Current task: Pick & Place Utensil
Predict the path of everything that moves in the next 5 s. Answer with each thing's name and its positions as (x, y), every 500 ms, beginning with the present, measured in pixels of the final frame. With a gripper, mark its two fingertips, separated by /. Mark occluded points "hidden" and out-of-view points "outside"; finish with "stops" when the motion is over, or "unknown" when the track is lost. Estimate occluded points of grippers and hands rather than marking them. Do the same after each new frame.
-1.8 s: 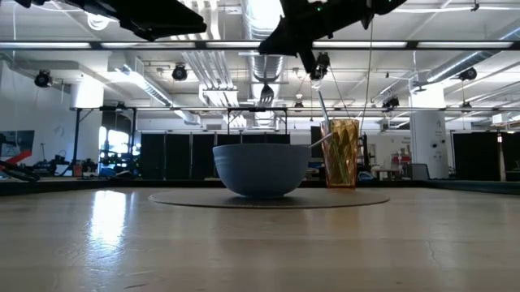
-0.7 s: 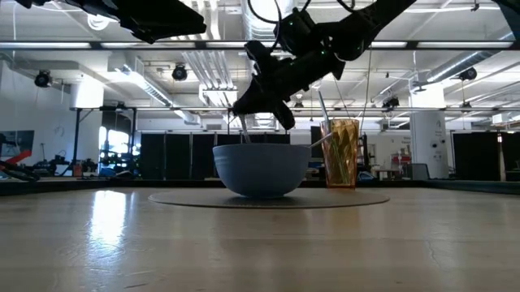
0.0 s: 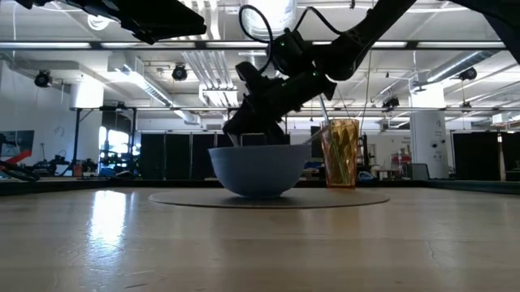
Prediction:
silver fork: (245, 160) (248, 159) (251, 161) (253, 163) stops
robot's left gripper: (203, 30)/(203, 22) (203, 32)/(202, 25) (203, 32)/(202, 25) (203, 32)/(202, 25) (203, 32)/(202, 25) (203, 32)/(202, 25) (203, 33)/(202, 27) (192, 13)/(187, 2) (166, 6)/(165, 4) (145, 29)/(145, 29) (126, 47)/(126, 47)
robot's right gripper: (223, 129)/(224, 130) (223, 127)/(223, 127) (229, 135)/(229, 136) (231, 138)/(232, 139) (231, 139)/(234, 143) (231, 132)/(236, 138) (233, 118)/(240, 128) (256, 27)/(256, 41) outside outside (387, 14)/(387, 14)

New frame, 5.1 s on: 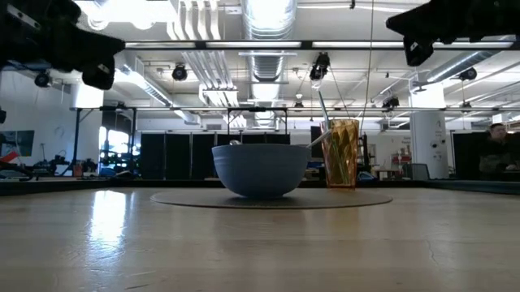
robot's left gripper: (124, 50)/(124, 50) (121, 63)/(121, 63) (123, 59)/(123, 59) (126, 62)/(126, 62) (126, 87)/(126, 87) (126, 91)/(126, 91) (127, 88)/(127, 88) stops
robot's right gripper: (387, 22)/(387, 22) (392, 35)/(392, 35) (413, 17)/(413, 17) (407, 55)/(407, 55) (402, 77)/(402, 77) (400, 82)/(400, 82) stops

